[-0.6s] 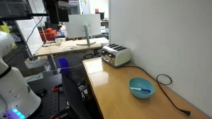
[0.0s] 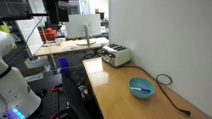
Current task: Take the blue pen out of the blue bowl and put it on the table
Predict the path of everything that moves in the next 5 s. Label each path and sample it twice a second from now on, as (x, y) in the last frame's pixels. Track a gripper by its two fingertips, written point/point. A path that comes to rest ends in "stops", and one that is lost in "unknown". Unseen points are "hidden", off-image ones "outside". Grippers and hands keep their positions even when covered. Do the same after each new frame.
gripper: (66, 21)/(56, 24) (67, 22)/(57, 24) (96, 34)/(84, 33) (129, 52)/(119, 47) (146, 71)/(137, 64) (143, 80)/(136, 72) (142, 85)/(137, 76) (142, 90)/(138, 81) (143, 92)/(139, 83) (143, 91)/(141, 86) (143, 89)/(142, 87)

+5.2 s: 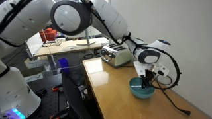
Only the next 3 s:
blue and white pen: (141, 86) (144, 83) (136, 83) (128, 84) (125, 89) (122, 94) (120, 98)
gripper: (143, 88)/(143, 87) (147, 85)/(146, 83) (144, 82)/(144, 81) (130, 86)/(130, 85) (123, 91)/(124, 89) (122, 89)/(123, 87) (122, 87)/(127, 81)

